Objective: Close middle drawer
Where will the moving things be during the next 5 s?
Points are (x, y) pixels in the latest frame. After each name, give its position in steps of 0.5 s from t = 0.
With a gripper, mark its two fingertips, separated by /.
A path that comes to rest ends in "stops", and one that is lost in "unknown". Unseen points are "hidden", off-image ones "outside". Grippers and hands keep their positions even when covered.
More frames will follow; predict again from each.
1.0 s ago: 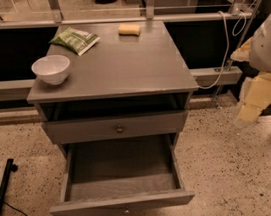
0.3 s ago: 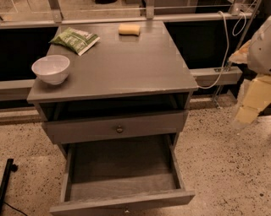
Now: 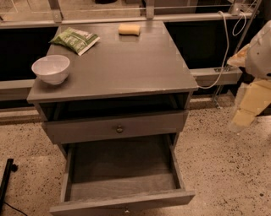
robot gripper: (228, 62)/(233, 129) (203, 100)/(208, 164) (203, 116)/(207, 179) (184, 145)/(181, 206) (173, 160)/(169, 214) (167, 167)/(164, 214) (160, 174)/(158, 214) (156, 192)/(156, 214) (153, 213)/(154, 214) (150, 214)/(150, 214) (147, 211)/(147, 213)

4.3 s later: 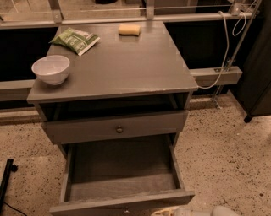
gray wooden drawer: (122, 174) (122, 173) (122, 173) (122, 171) (122, 167) (121, 164) (121, 160) (121, 157) (121, 154) (120, 151) (120, 146)
robot gripper: (151, 214)/(152, 214) (148, 212)/(148, 213) (144, 208)/(145, 211) (142, 205)/(142, 208) (141, 199)/(141, 202) (140, 194)/(140, 197) (139, 189)/(139, 192) (138, 184)/(138, 187) (137, 179)/(137, 181) (137, 174)/(137, 176) (138, 169)/(138, 171)

